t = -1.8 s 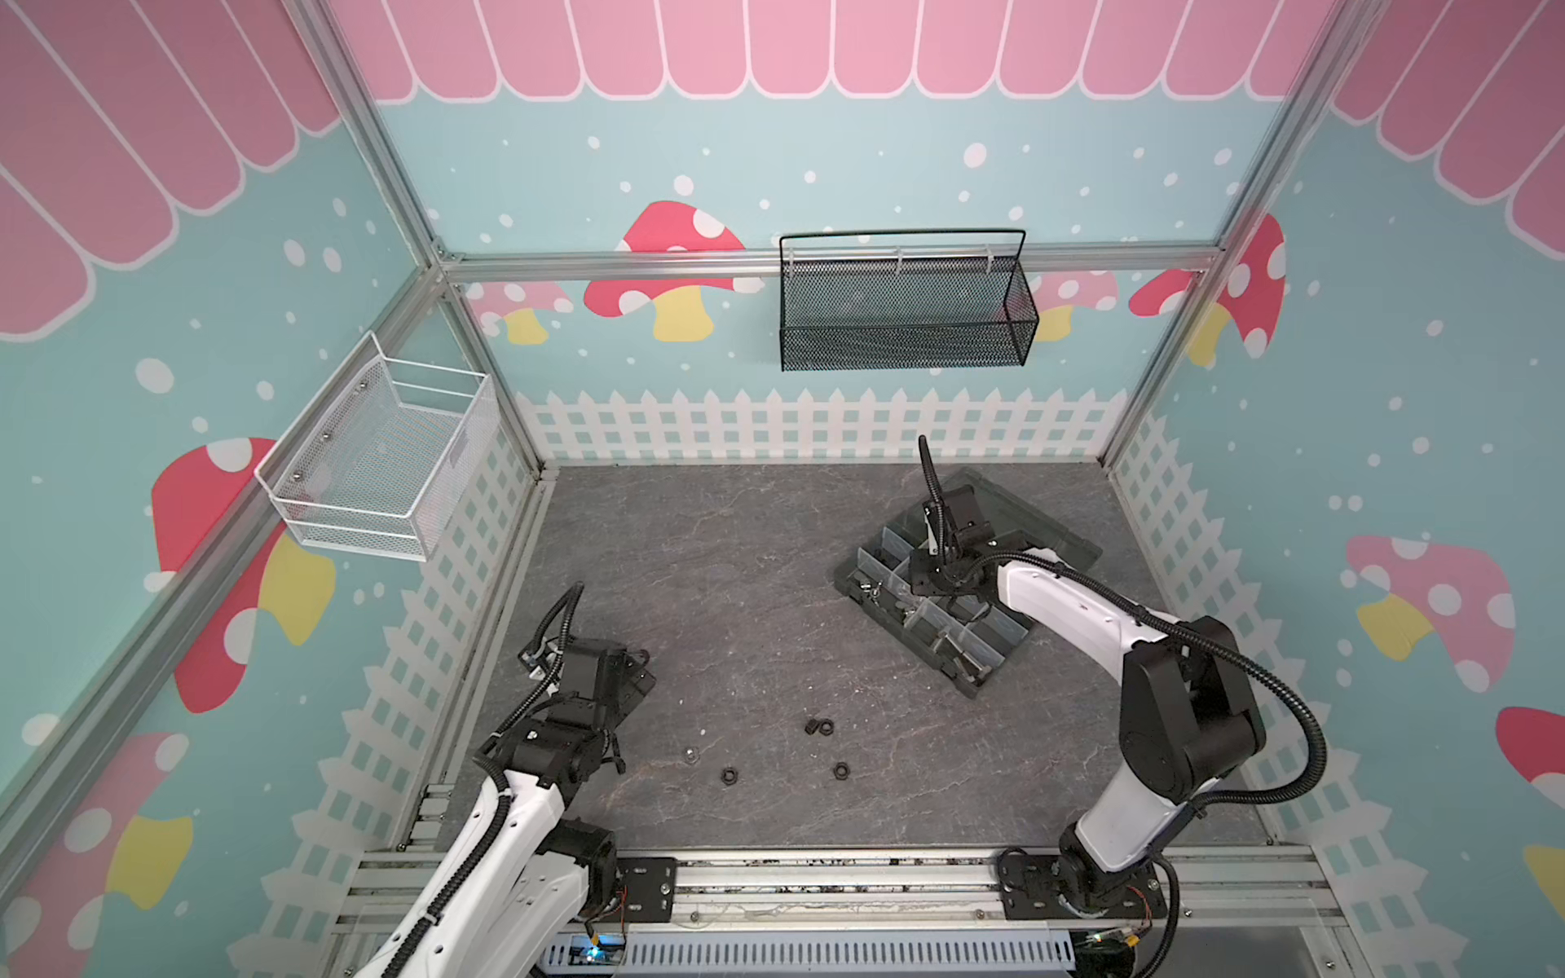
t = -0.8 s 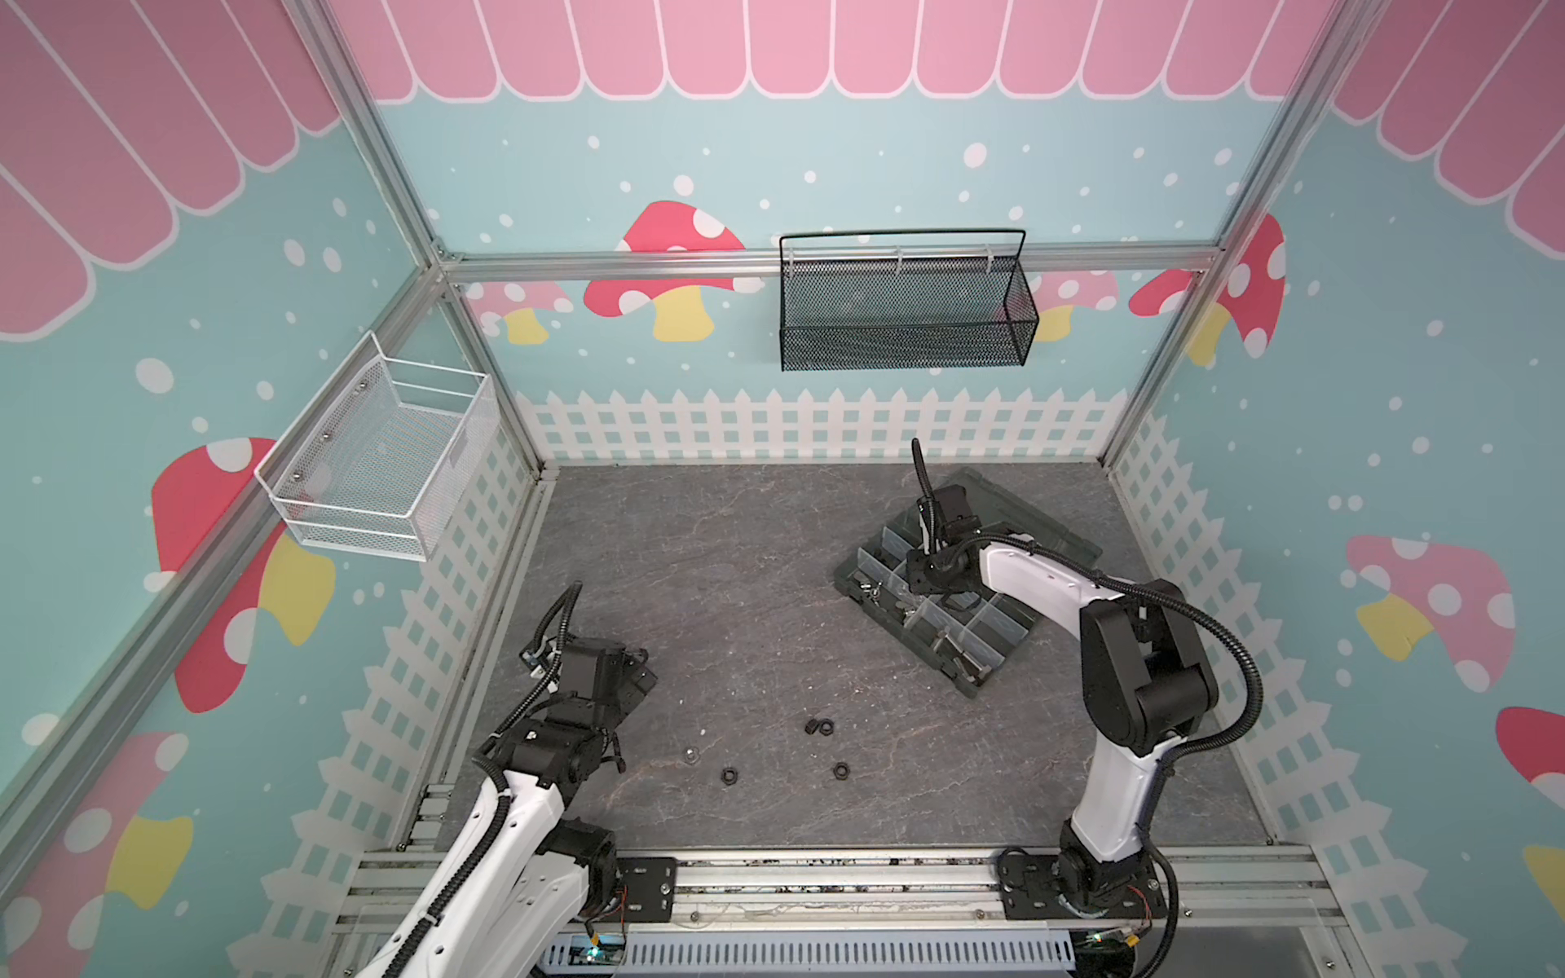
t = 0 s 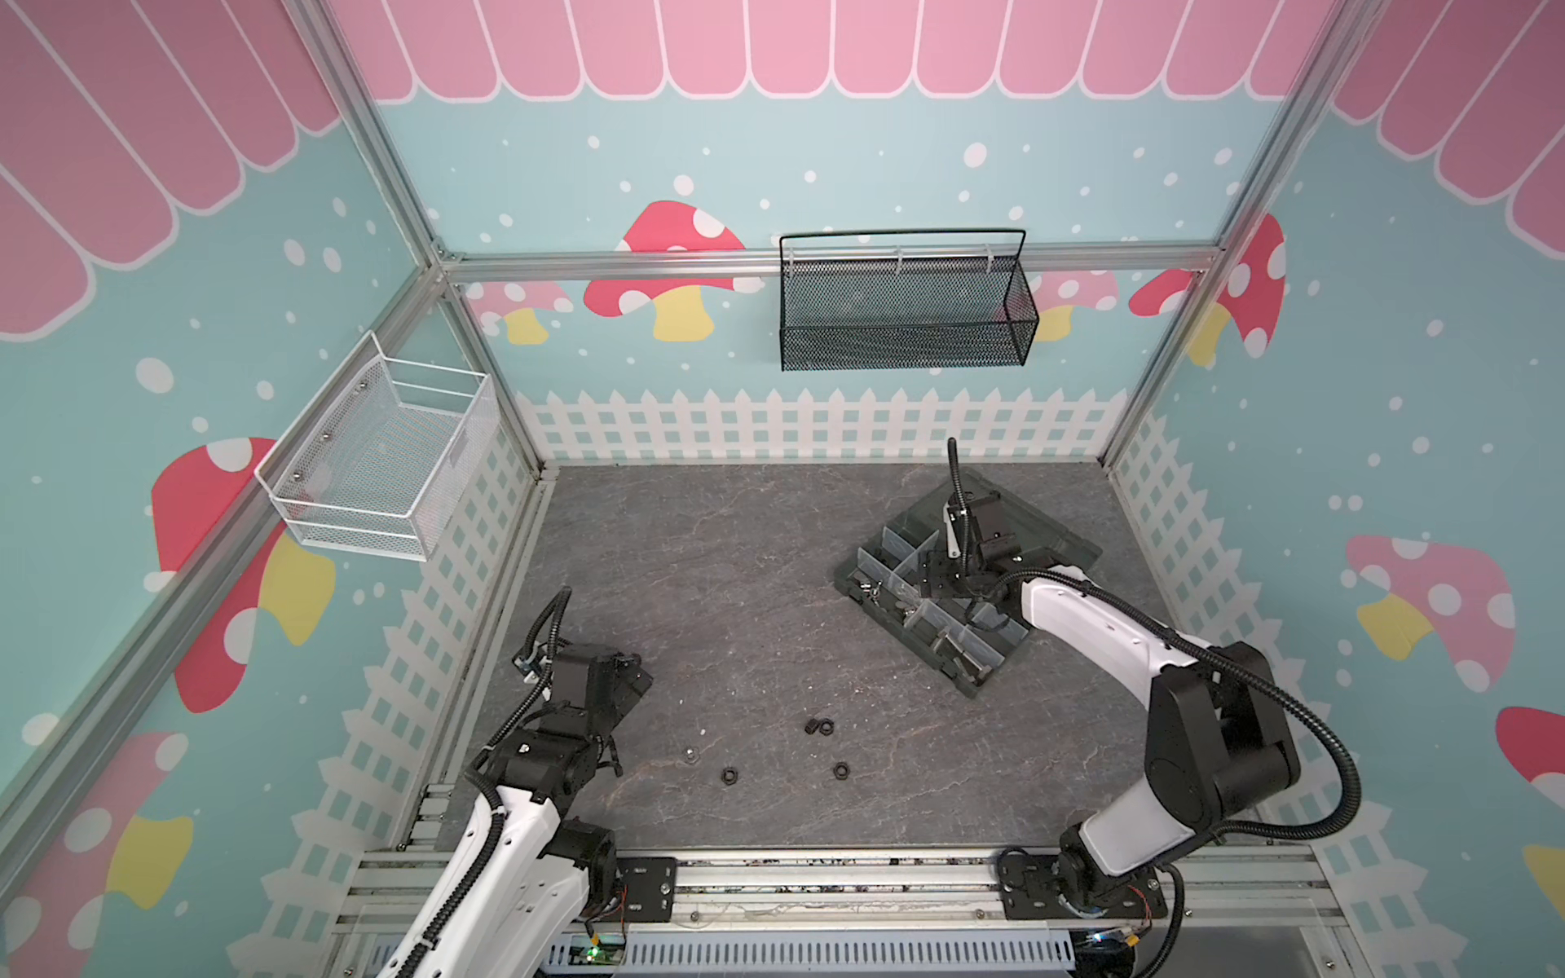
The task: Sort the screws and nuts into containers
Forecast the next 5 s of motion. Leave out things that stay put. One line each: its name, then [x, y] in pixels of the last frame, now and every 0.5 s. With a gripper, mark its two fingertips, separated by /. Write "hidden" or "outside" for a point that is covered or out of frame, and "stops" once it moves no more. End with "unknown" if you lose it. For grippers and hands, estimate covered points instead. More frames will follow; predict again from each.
robot's left gripper: [582, 714]/[629, 664] [602, 719]/[650, 671] [642, 737]/[695, 698] [666, 754]/[726, 726] [672, 761]/[728, 739] [677, 765]/[714, 753] [679, 760]/[703, 751] [681, 760]/[700, 753] [690, 753]/[701, 748] [713, 703]/[724, 700] [789, 616]/[799, 613]
robot's right gripper: [920, 572]/[965, 572] [949, 593]/[1009, 596] [975, 598]/[1038, 609] [986, 598]/[1049, 612] stops

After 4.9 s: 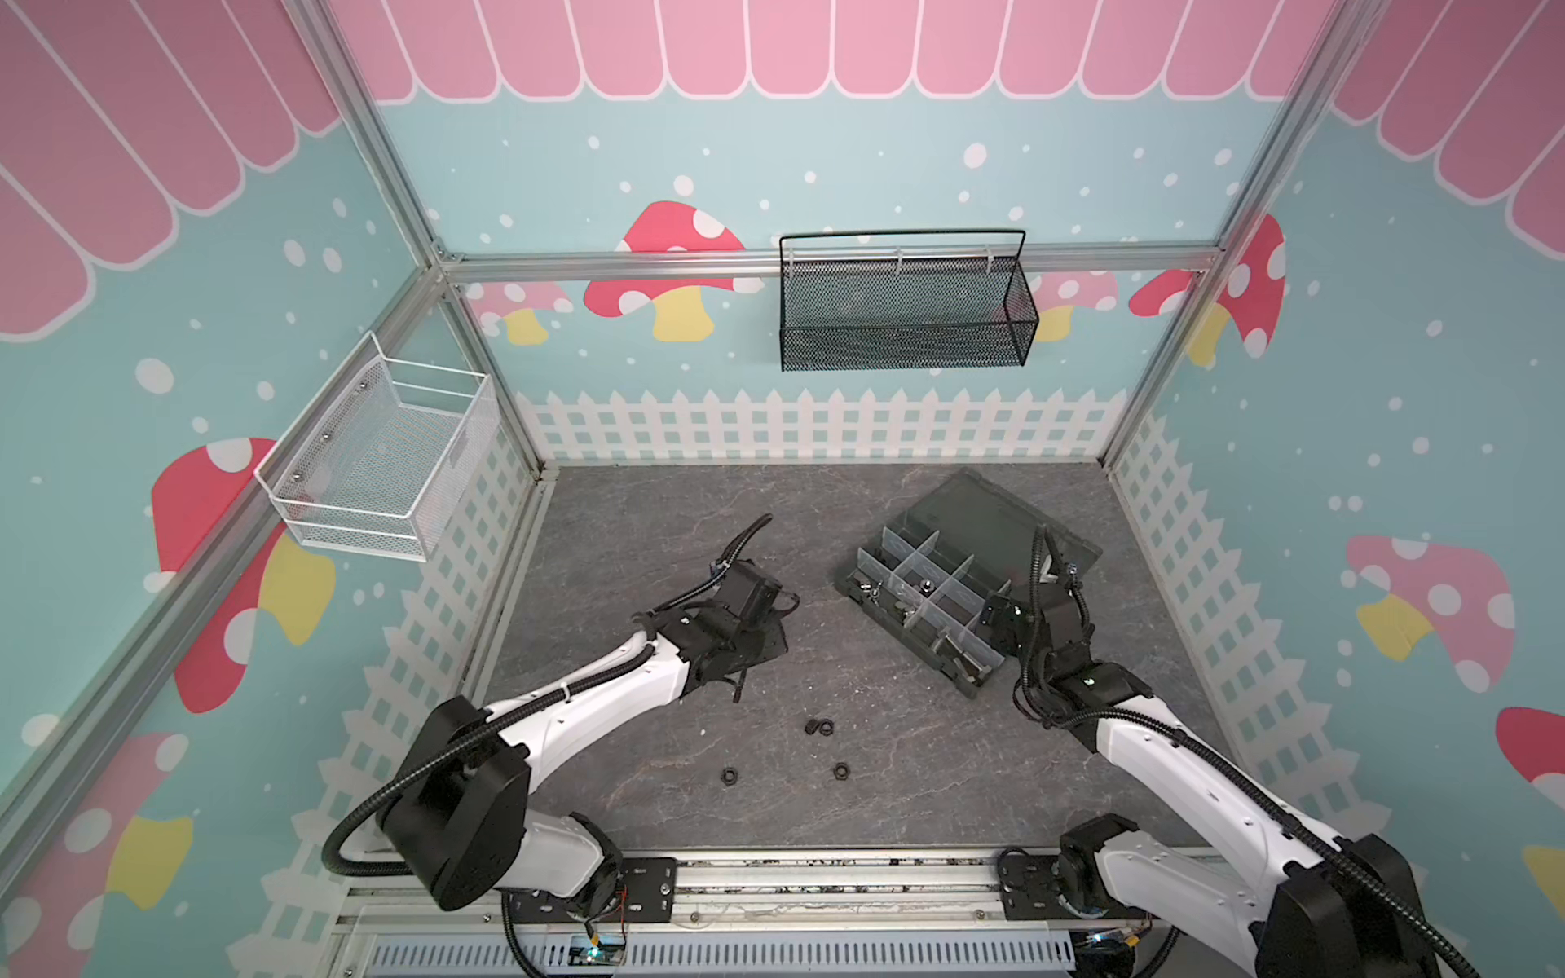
robot's left gripper: [764, 637]/[774, 634] [878, 558]/[887, 556] [932, 544]/[941, 542] [926, 566]/[935, 565] [913, 576]/[939, 574] [897, 554]/[932, 551] [794, 580]/[855, 571] [704, 621]/[762, 597] [654, 638]/[708, 603] [643, 648]/[695, 611] [636, 649]/[687, 610]
robot's right gripper: [993, 598]/[1055, 619] [1001, 595]/[1064, 618] [1006, 595]/[1069, 619] [1006, 597]/[1069, 621] [1005, 597]/[1068, 621] [994, 595]/[1057, 614] [961, 607]/[1024, 620] [877, 639]/[938, 635] [817, 706]/[872, 686] [806, 740]/[842, 720] [800, 735]/[820, 721]

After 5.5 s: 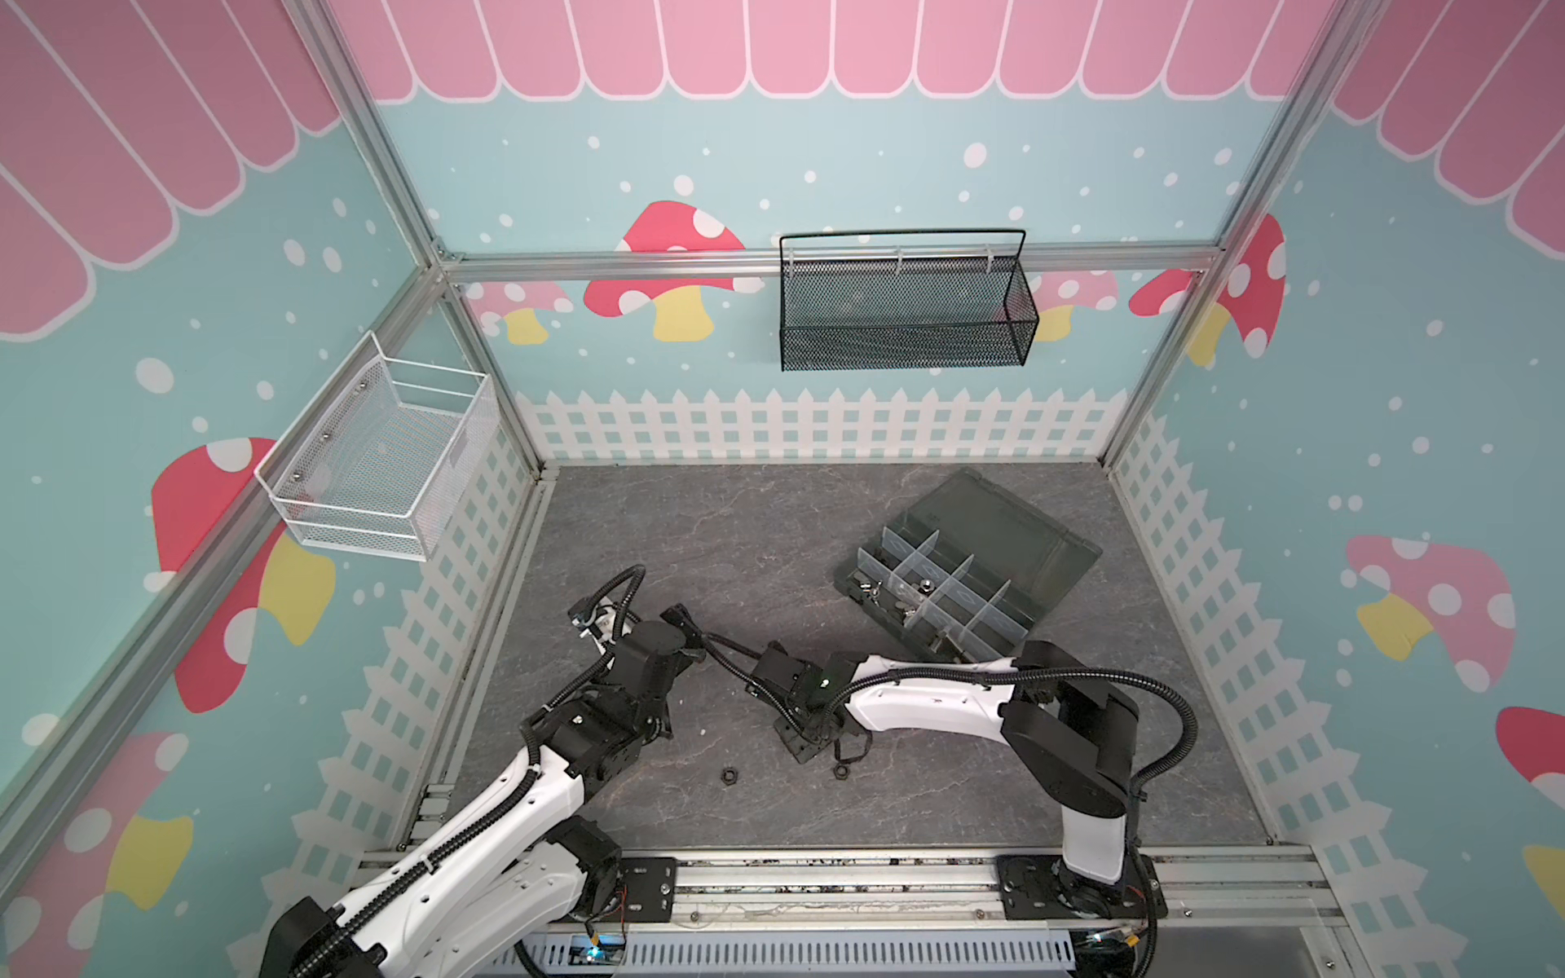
robot's right gripper: [799, 736]/[815, 724] [804, 733]/[812, 726] [804, 729]/[812, 723] [779, 723]/[801, 707] [774, 719]/[791, 707] [781, 713]/[786, 710] [821, 649]/[826, 647] [945, 585]/[950, 585] [966, 593]/[971, 594] [952, 599]/[973, 601] [918, 605]/[948, 604]

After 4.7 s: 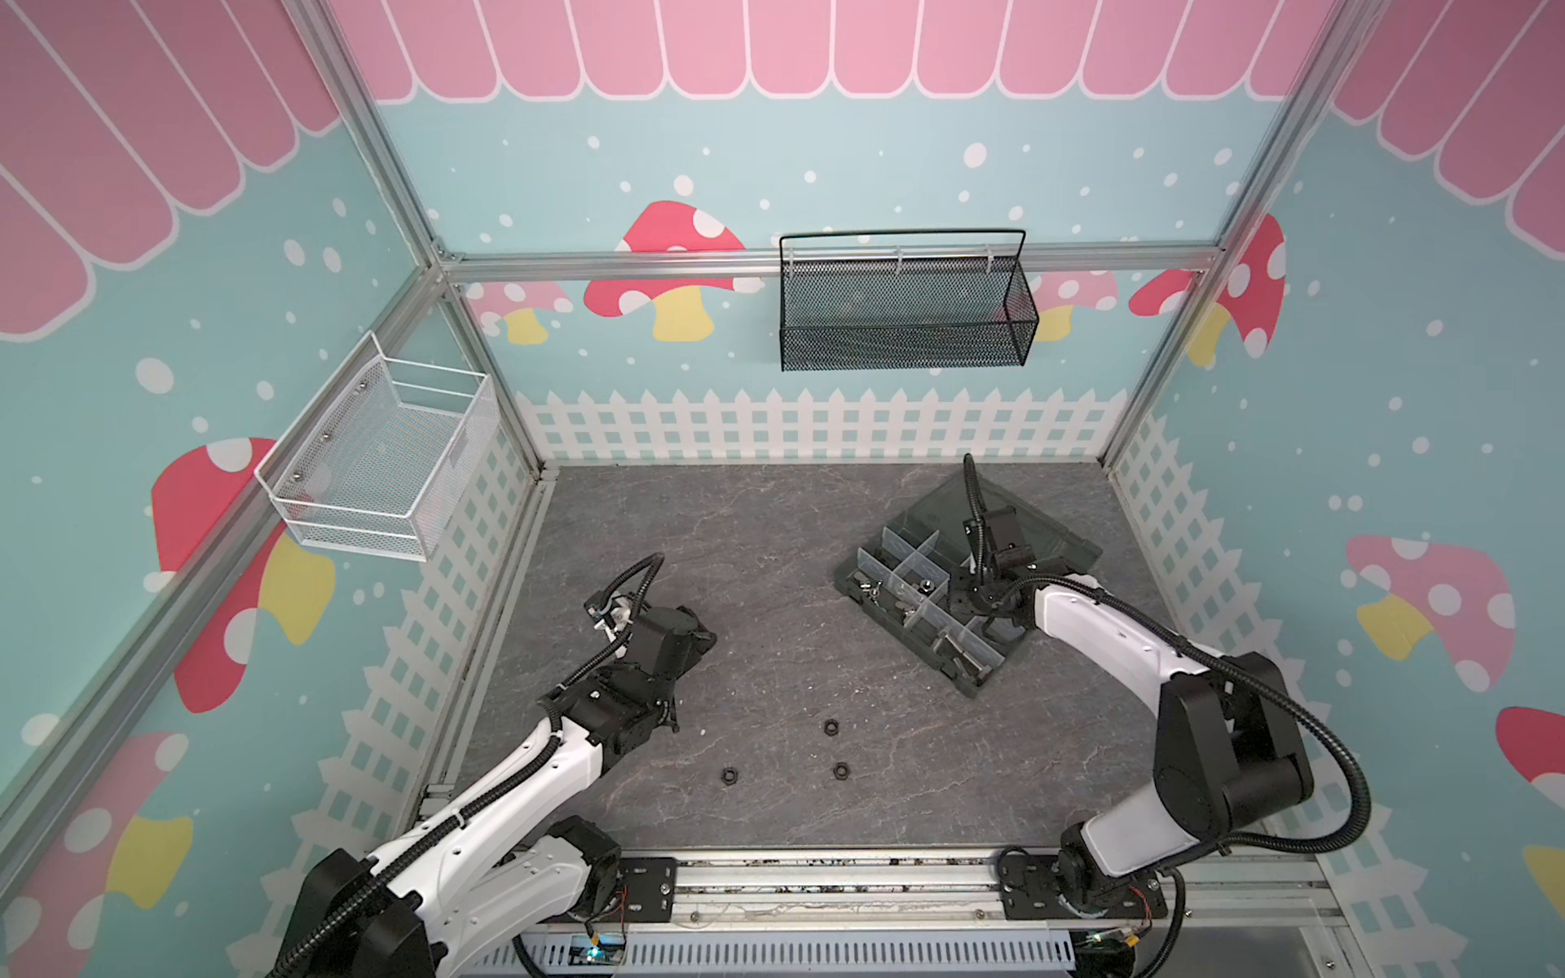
robot's right gripper: [953, 593]/[979, 595] [880, 645]/[909, 640] [821, 741]/[851, 725] [814, 735]/[841, 721] [824, 732]/[845, 722] [826, 733]/[837, 729] [837, 714]/[848, 711] [930, 620]/[941, 620] [963, 608]/[974, 609] [948, 607]/[970, 608] [947, 595]/[976, 595]

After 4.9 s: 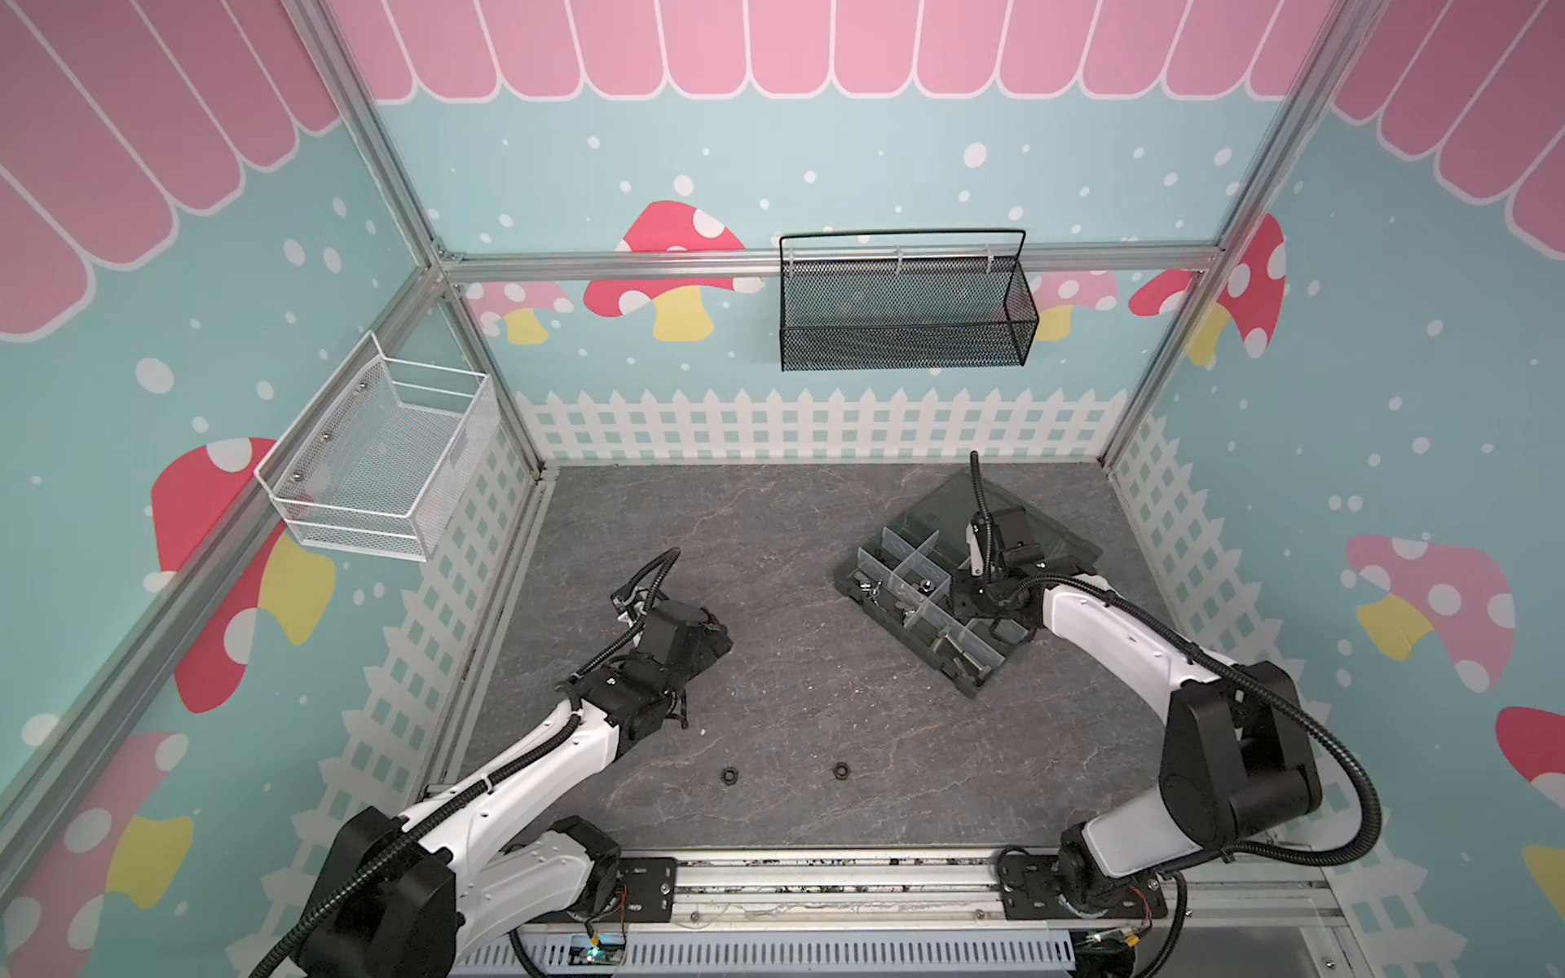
robot's right gripper: [950, 597]/[977, 598] [907, 628]/[937, 624] [858, 710]/[886, 700] [828, 756]/[854, 740] [826, 780]/[849, 762] [834, 783]/[850, 769] [840, 777]/[849, 769] [844, 753]/[853, 746] [890, 661]/[901, 658] [955, 603]/[967, 602] [958, 599]/[969, 598]

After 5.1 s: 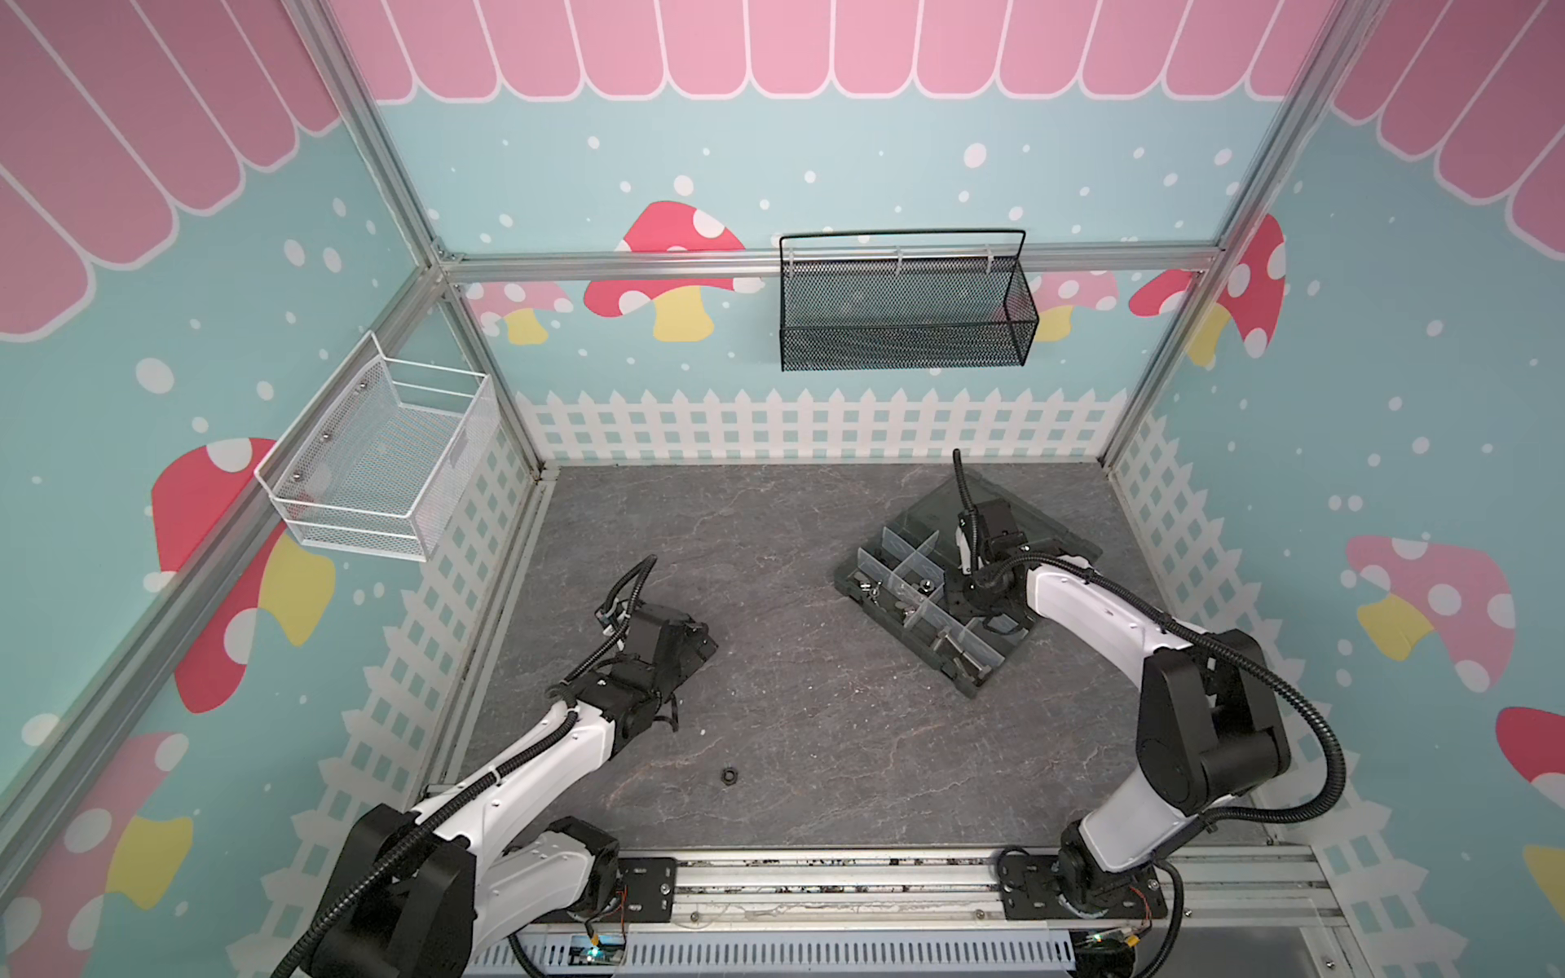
robot's left gripper: [656, 670]/[701, 630] [655, 670]/[701, 629] [651, 668]/[696, 627] [625, 669]/[669, 625] [604, 672]/[647, 625] [602, 679]/[643, 631] [602, 690]/[641, 640] stops
robot's right gripper: [956, 601]/[967, 601] [946, 599]/[971, 598] [926, 592]/[960, 587] [849, 629]/[887, 612] [768, 686]/[798, 659] [732, 754]/[751, 721] [720, 786]/[734, 757] [726, 783]/[737, 760] [728, 775]/[735, 760] [752, 753]/[758, 743] [805, 710]/[814, 703]

